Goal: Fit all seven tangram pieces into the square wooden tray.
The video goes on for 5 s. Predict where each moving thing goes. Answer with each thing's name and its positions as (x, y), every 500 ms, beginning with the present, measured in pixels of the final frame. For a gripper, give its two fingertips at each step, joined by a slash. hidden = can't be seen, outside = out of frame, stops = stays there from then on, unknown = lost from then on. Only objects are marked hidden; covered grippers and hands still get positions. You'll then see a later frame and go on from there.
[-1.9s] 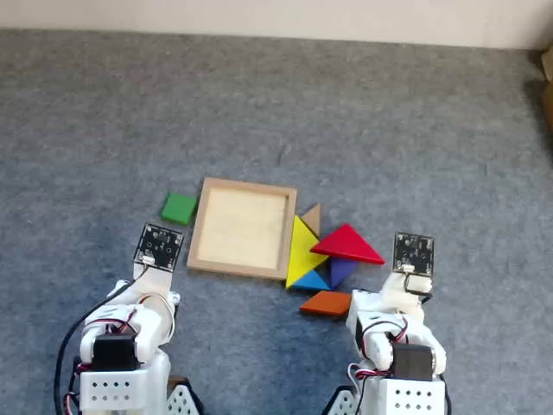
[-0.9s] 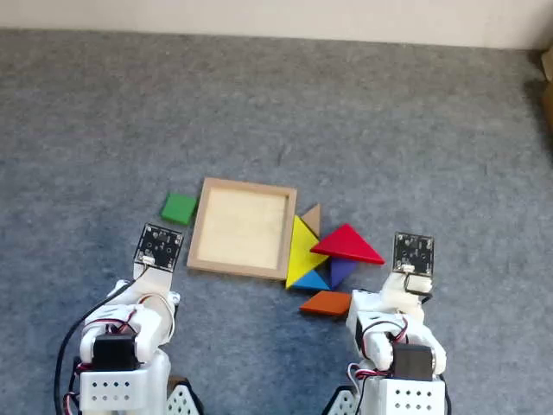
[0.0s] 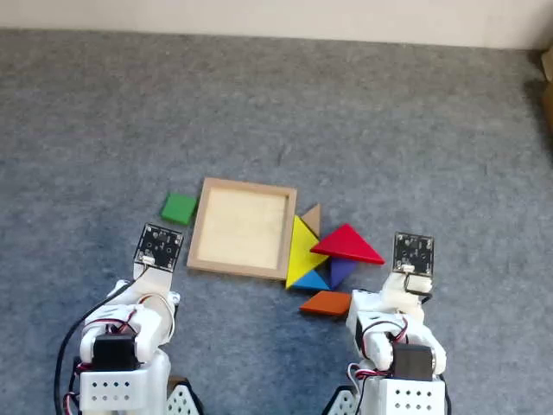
red large triangle: (347, 246) (347, 246) (347, 246) (347, 246) hidden hidden hidden (362, 222) (361, 222) (360, 219) (358, 214)
right gripper: (385, 313)/(394, 314) (392, 312)/(401, 312) (404, 286)/(420, 279) (391, 258)/(420, 240) (353, 262)/(385, 242) (339, 253)/(373, 236) (346, 239)/(380, 226) (350, 228)/(385, 218) (347, 231)/(381, 218) (347, 228)/(380, 215) (349, 220)/(381, 208)

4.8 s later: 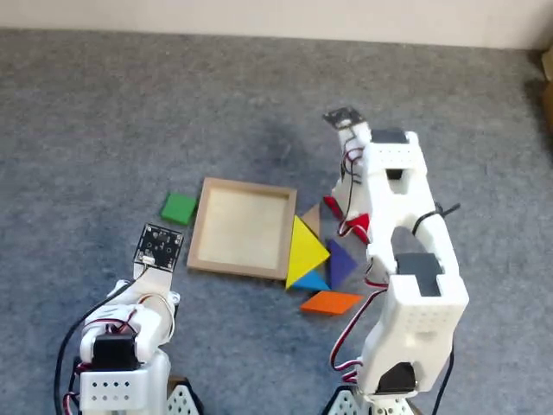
red large triangle: (359, 214) (358, 213) (358, 213) (360, 214) (352, 208) (328, 203) (303, 202) (274, 216) (245, 231) (239, 236) (239, 239)
right gripper: (351, 221)/(383, 210) (346, 219)/(378, 206) (344, 222)/(375, 204) (342, 227)/(371, 207) (340, 217)/(363, 202) (316, 212)/(339, 196) (292, 210)/(313, 193) (264, 225)/(283, 204) (237, 240)/(252, 216) (233, 235)/(247, 212) (234, 229)/(250, 208)

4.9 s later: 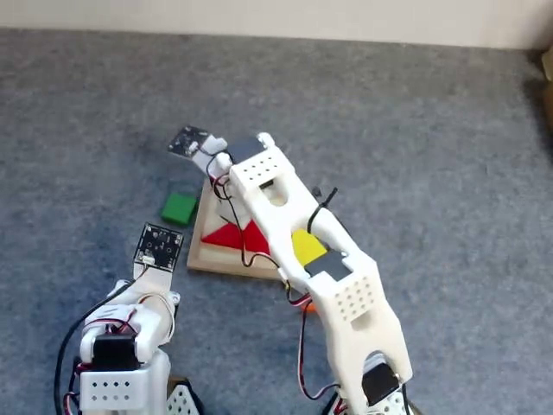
red large triangle: (239, 238) (239, 248) stops
yellow large triangle: (303, 252) (303, 252) (303, 252) (303, 252) (303, 252) (303, 253) (302, 253) (315, 247) (327, 246) stops
purple medium triangle: hidden hidden hidden (340, 265) (340, 265) (340, 265) hidden (342, 265) (350, 268) (354, 273) (353, 276)
blue small triangle: hidden hidden hidden (311, 282) (311, 282) (311, 282) (310, 283) (312, 283) (325, 287) stops
right gripper: (234, 227)/(250, 206) (237, 245)/(250, 221) (239, 254)/(253, 227) (263, 236)/(284, 215) (293, 242)/(322, 231) (295, 259)/(326, 249) (289, 263)/(318, 248) (304, 251)/(333, 239) (317, 251)/(345, 239) (314, 253)/(342, 245) (314, 250)/(341, 245)

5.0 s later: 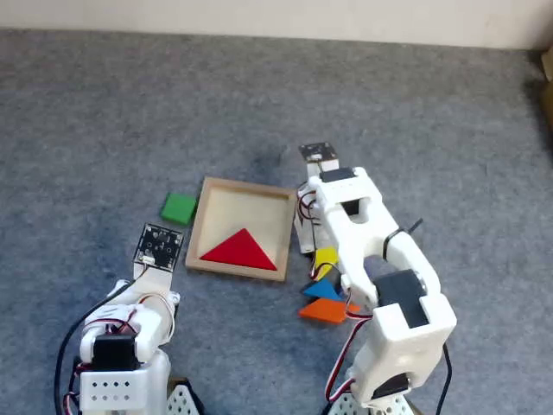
yellow large triangle: (327, 247) (324, 242) (308, 235) (254, 220) (237, 219) (220, 218) (217, 220) (217, 222) stops
right gripper: (314, 251)/(341, 246) (313, 245)/(339, 239) (296, 239)/(323, 233) (242, 224)/(269, 218) (225, 223)/(252, 218) (207, 222)/(235, 218) (205, 222)/(232, 216) (207, 223)/(234, 215) (209, 221)/(239, 211) (207, 225)/(237, 214) (232, 216)/(263, 206)

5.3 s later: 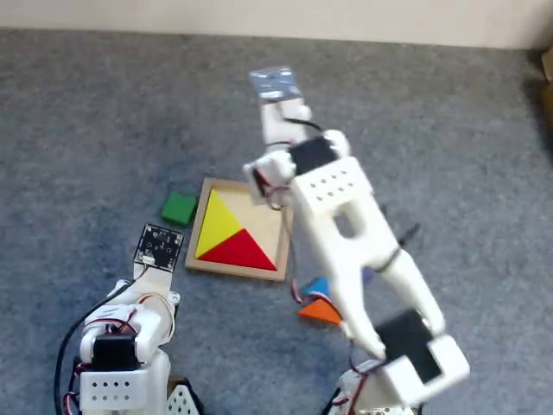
purple medium triangle: (353, 276) (353, 276) (353, 276) (353, 276) (354, 276) (356, 270) (342, 240) (259, 220) stops
right gripper: (270, 199)/(304, 192) (314, 236)/(347, 234) (338, 269)/(371, 269) (336, 280)/(369, 281) (340, 281)/(367, 282) (345, 276)/(366, 276) (341, 249)/(360, 248) (301, 235)/(314, 228) (273, 228)/(292, 218) (246, 220)/(272, 208) (245, 220)/(270, 208)

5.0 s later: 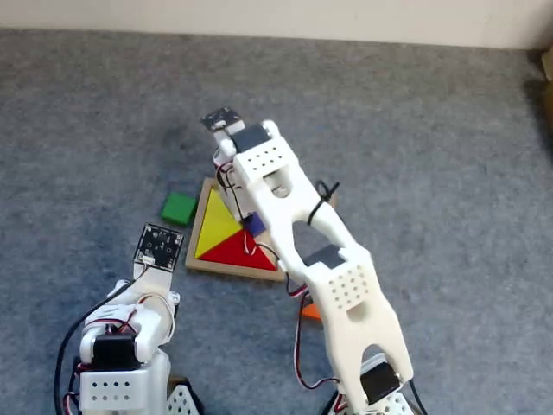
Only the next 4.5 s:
red large triangle: (239, 252) (239, 252) (239, 252) (244, 253) (251, 255) stops
yellow large triangle: (216, 226) (216, 226) (216, 226) (223, 225) (232, 224) stops
purple medium triangle: (255, 220) (255, 220) (256, 220) (263, 221) (274, 217) (278, 206) (279, 203) (276, 206) (270, 206) (265, 204)
square wooden tray: (241, 229) (241, 229) (241, 229) (249, 231) (260, 232) stops
right gripper: (245, 220)/(270, 208) (239, 229)/(265, 216) (243, 227)/(266, 216) (252, 225)/(273, 215) (263, 220)/(284, 211) (265, 205)/(287, 197) (265, 200)/(287, 191) (261, 197)/(284, 193) (257, 191)/(280, 196) (258, 187)/(278, 201)

